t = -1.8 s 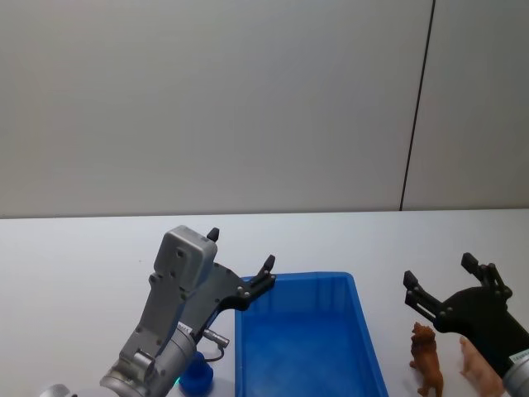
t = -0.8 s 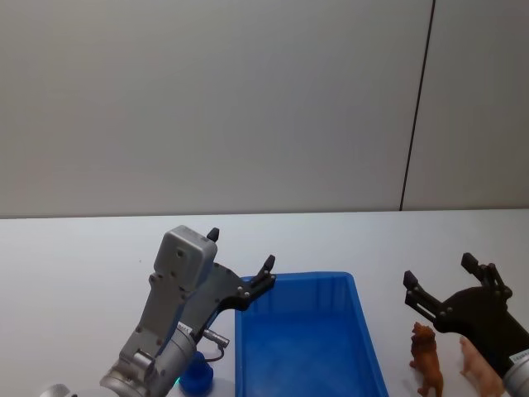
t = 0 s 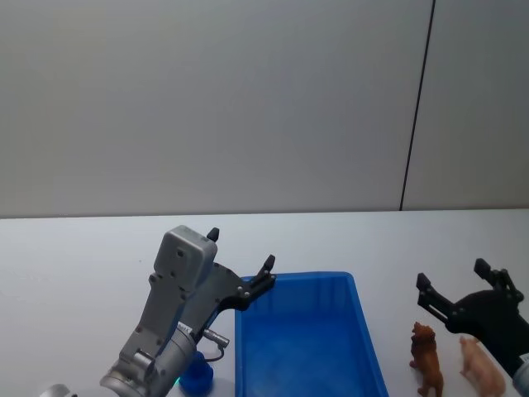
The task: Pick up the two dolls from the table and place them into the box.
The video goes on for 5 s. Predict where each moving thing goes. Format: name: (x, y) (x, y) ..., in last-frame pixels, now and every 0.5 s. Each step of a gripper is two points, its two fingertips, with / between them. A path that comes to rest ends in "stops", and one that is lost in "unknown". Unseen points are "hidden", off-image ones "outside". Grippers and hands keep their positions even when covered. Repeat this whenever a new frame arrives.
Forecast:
pink toy pig: (481, 367) (481, 367) (481, 367) (481, 367) (481, 366) (479, 343) (458, 306) (404, 296) (364, 298) (312, 329) (279, 357)
robot's right gripper: (420, 279)/(475, 264) (442, 301)/(497, 288) (456, 332)/(509, 319) (457, 362)/(509, 348) (460, 376)/(490, 368) (464, 357)/(483, 351) (450, 316)/(470, 308) (392, 305)/(410, 296) (347, 313)/(364, 303) (323, 316)/(347, 300) (313, 320)/(356, 292)

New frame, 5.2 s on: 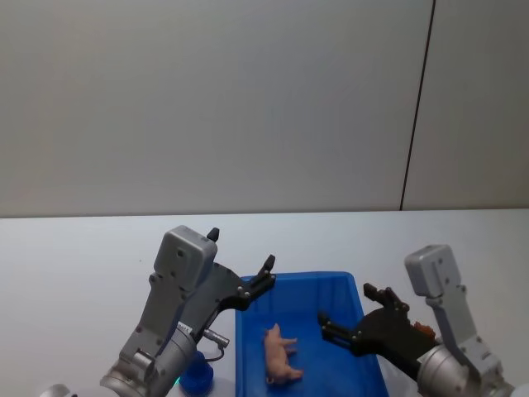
brown toy lion: (427, 360) (427, 360) (427, 360) (427, 360) (426, 359) (427, 344) (422, 314) (391, 307) (351, 331) (311, 354) (311, 354)
robot's right gripper: (320, 316)/(364, 290) (357, 313)/(405, 291) (388, 335)/(438, 316) (398, 369)/(447, 352) (405, 384)/(438, 372) (421, 367)/(435, 362) (424, 334)/(438, 328) (383, 313)/(397, 306) (335, 310)/(357, 297) (333, 306)/(377, 285) (370, 297)/(420, 281)

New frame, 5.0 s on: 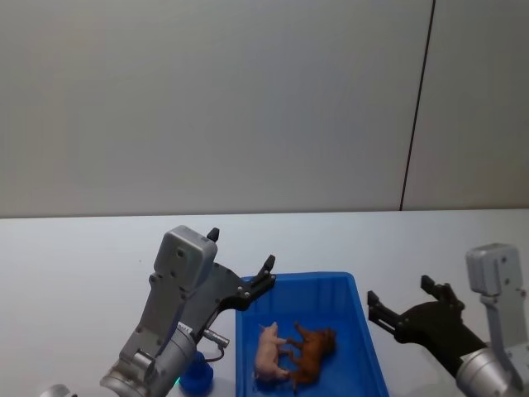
round blue toy: (196, 374) (196, 374) (196, 374) (196, 374) (196, 374) (195, 373) (194, 372) (194, 363) (203, 337) (229, 323) (274, 347)
robot's left gripper: (215, 233)/(268, 259) (214, 234)/(266, 260) (192, 259)/(245, 283) (170, 296)/(221, 316) (161, 322)/(210, 341) (159, 340)/(206, 357) (172, 352)/(200, 363) (186, 353)/(200, 359) (193, 324)/(204, 329) (221, 288)/(228, 292) (266, 272)/(280, 283)
robot's right gripper: (370, 297)/(420, 281) (391, 295)/(443, 282) (398, 294)/(451, 282) stops

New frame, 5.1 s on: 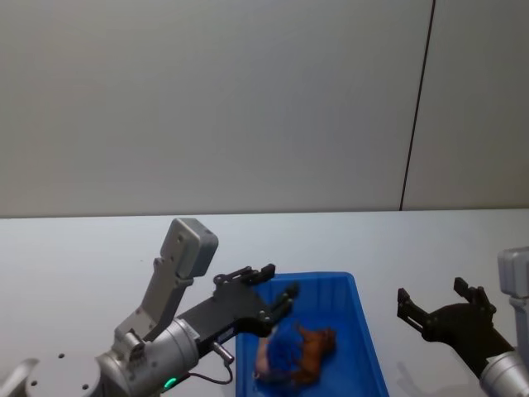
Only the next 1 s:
robot's left gripper: (272, 270)/(292, 285) (283, 263)/(322, 295) (288, 262)/(330, 298)

